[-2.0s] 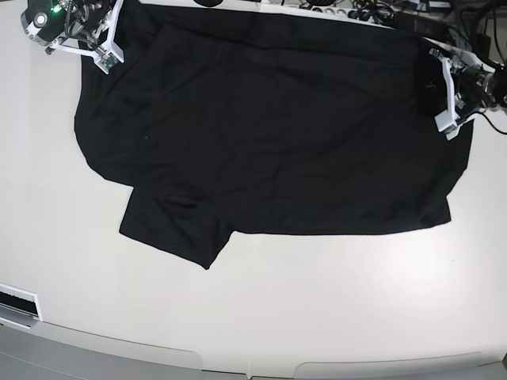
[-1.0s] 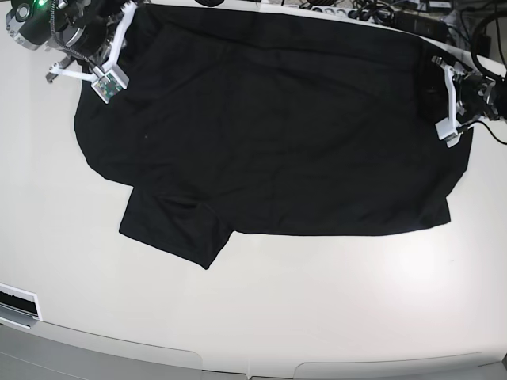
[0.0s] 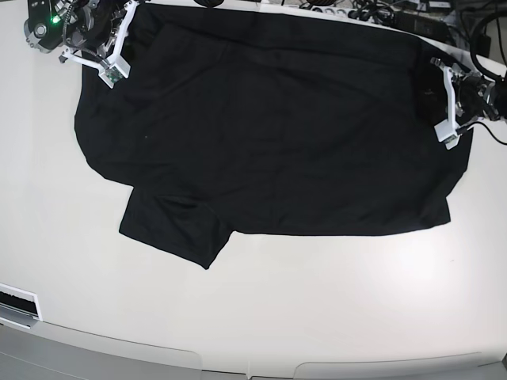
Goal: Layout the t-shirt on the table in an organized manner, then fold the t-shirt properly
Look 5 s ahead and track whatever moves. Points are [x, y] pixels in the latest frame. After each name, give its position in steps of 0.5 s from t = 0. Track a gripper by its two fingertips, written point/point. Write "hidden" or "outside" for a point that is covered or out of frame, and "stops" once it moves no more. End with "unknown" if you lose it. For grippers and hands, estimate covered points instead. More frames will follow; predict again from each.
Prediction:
black t-shirt: [264, 128] [264, 129] [259, 124] [255, 120] stops
robot's left gripper: [428, 87]/[427, 86] [426, 87]/[426, 86] [426, 86]/[426, 86] [423, 88]/[423, 88] [436, 134]/[436, 134] [472, 187]/[455, 187] [457, 218]/[441, 225] [462, 219]/[444, 227] [437, 209]/[418, 215] [428, 219]/[427, 219] [431, 220]/[430, 221]
robot's right gripper: [133, 40]/[132, 40] [130, 39]/[129, 39] [134, 19]/[133, 20] [127, 5]/[126, 5] [126, 37]/[117, 44] [147, 66]/[136, 74] [148, 67]/[138, 74] [149, 66]/[138, 74] [148, 65]/[137, 72] [155, 71]/[145, 80] [117, 186]/[95, 191]

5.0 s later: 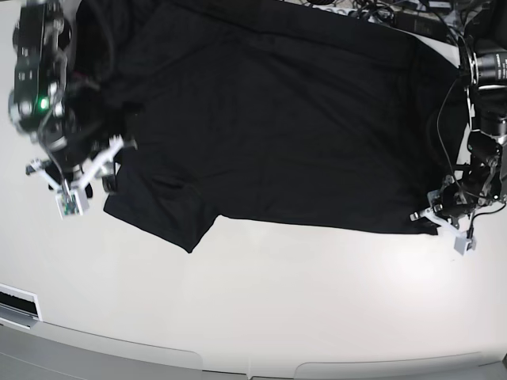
black t-shirt: [258, 118] [258, 118] [256, 120] [254, 121] [256, 142] [257, 149] [257, 148] [258, 147] [259, 139] [265, 125] [264, 116]
robot's left gripper: [431, 220]/[430, 221] [432, 219]/[430, 220] [428, 222]/[426, 222] [431, 222]/[429, 222] [439, 255]/[438, 256] [426, 264]/[425, 264] [445, 262]/[444, 262] [445, 264]/[444, 264] [449, 254]/[448, 255] [452, 235]/[451, 235] [448, 200]/[448, 201]
robot's right gripper: [117, 186]/[95, 191] [104, 209]/[90, 201] [136, 202]/[125, 195] [122, 246]/[121, 246] [141, 277]/[140, 277] [148, 267]/[147, 268] [152, 253]/[150, 254] [154, 251]/[153, 252] [140, 219]/[138, 220] [142, 191]/[141, 193] [144, 177]/[142, 178]

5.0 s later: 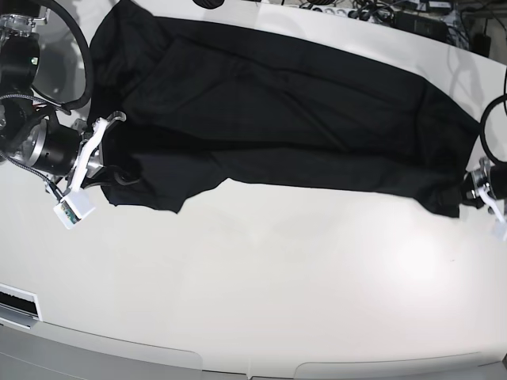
black t-shirt: [264, 116] [264, 112] [263, 107] [262, 103] [262, 99] stops
robot's left gripper: [448, 200]/[448, 201] [467, 191]/[466, 192] [470, 194]/[469, 194] [465, 190]/[464, 190] [462, 167]/[461, 168] [469, 172]/[460, 177] [471, 177]/[461, 183] stops
robot's right gripper: [144, 177]/[142, 178] [131, 170]/[130, 172] [146, 147]/[145, 149] [147, 118]/[146, 120] [139, 101]/[138, 103] [146, 79]/[132, 99] [158, 126]/[138, 142] [149, 158]/[126, 163] [158, 159]/[137, 161] [151, 155]/[149, 156] [151, 131]/[146, 132]

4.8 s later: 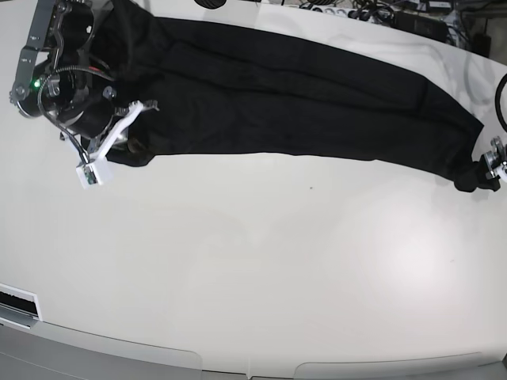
black t-shirt: [261, 97] [261, 97] [261, 97] [261, 97] [261, 97] [261, 97] [261, 97] [264, 109] stops
robot's left gripper: [472, 180]/[462, 186] [472, 181]/[462, 186] [473, 183]/[463, 189] [496, 201]/[489, 209] [502, 201]/[495, 209] [502, 201]/[495, 209] outside/[505, 190] outside/[498, 155] [488, 140]/[476, 144] [487, 145]/[473, 148] [456, 142]/[445, 146]
robot's right gripper: [151, 149]/[148, 150] [128, 116]/[127, 116] [110, 112]/[89, 112] [77, 138]/[55, 135] [149, 143]/[148, 143] [124, 128]/[123, 128] [158, 122]/[157, 122] [162, 119]/[161, 119] stops

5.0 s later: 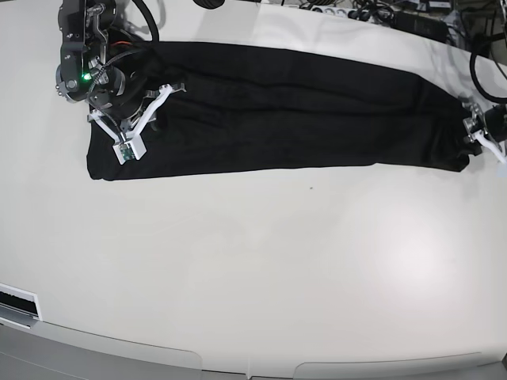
black t-shirt: [263, 112] [273, 119] [275, 123] [265, 122] [250, 121] [243, 119] [242, 119] [242, 119] [242, 119] [243, 119] [247, 120]
robot's left gripper: [456, 142]/[445, 146] [467, 164]/[466, 165] [472, 177]/[471, 178] [435, 178]/[434, 178] [364, 181]/[363, 181] [328, 169]/[320, 169] [367, 211]/[367, 210] [427, 192]/[426, 192] stops
robot's right gripper: [162, 119]/[161, 119] [164, 126]/[163, 126] [169, 134]/[168, 134] [169, 135]/[168, 136] [170, 136]/[169, 136] [171, 135]/[170, 136] [181, 147]/[180, 147] [102, 137]/[77, 134] [118, 122]/[104, 113] [170, 119]/[157, 114] [181, 134]/[167, 130]

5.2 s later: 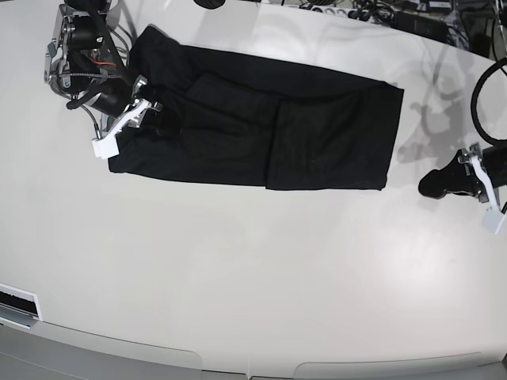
black t-shirt: [249, 120] [179, 136] [180, 140] [238, 141] [261, 140] [261, 137] [261, 137] [261, 137] [261, 137] [261, 136] [263, 132]
robot's left gripper: [430, 192]/[429, 192] [430, 192]/[429, 192] [428, 193]/[428, 193] [421, 195]/[420, 195] [410, 188]/[410, 188] stops
robot's right gripper: [174, 129]/[171, 129] [102, 148]/[98, 149] [183, 159]/[177, 162] [337, 101]/[309, 139] [309, 179]/[308, 180] [277, 72]/[255, 103] [256, 88]/[238, 106] [277, 66]/[252, 96] [249, 90]/[245, 94] [268, 75]/[265, 78] [288, 40]/[269, 69]

